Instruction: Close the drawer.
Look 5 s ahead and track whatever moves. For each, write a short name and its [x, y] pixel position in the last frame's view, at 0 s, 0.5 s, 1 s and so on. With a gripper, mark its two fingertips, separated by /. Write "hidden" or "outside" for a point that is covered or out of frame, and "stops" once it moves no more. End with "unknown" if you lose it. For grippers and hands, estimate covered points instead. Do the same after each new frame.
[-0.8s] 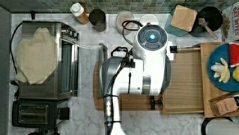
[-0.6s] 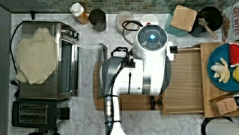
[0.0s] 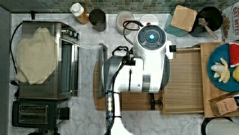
wooden drawer with black handle: [181, 81] [181, 81] [181, 81] [181, 81] [181, 81] [181, 81] [181, 81] [182, 81] [186, 81] [202, 80] [215, 80]
gripper: [144, 63]/[141, 61] [142, 70]/[139, 68] [140, 78]/[137, 77] [140, 80]/[137, 80] [142, 79]/[139, 80] [146, 80]/[143, 80] [148, 81]/[145, 81] [149, 81]/[147, 81] [154, 81]/[151, 81] [175, 81]/[172, 81] [190, 80]/[187, 80]

